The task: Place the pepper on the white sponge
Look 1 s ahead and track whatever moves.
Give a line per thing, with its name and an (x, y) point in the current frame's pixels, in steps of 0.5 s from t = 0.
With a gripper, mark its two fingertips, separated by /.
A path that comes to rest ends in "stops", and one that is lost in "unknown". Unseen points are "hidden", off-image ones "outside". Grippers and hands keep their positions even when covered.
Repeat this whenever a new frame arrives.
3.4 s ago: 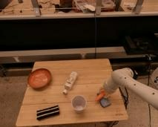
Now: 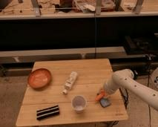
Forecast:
orange pepper: (100, 96) (102, 94) (104, 95)
robot's right gripper: (102, 94)/(100, 91) (108, 96)/(98, 86) (111, 97)/(98, 85)

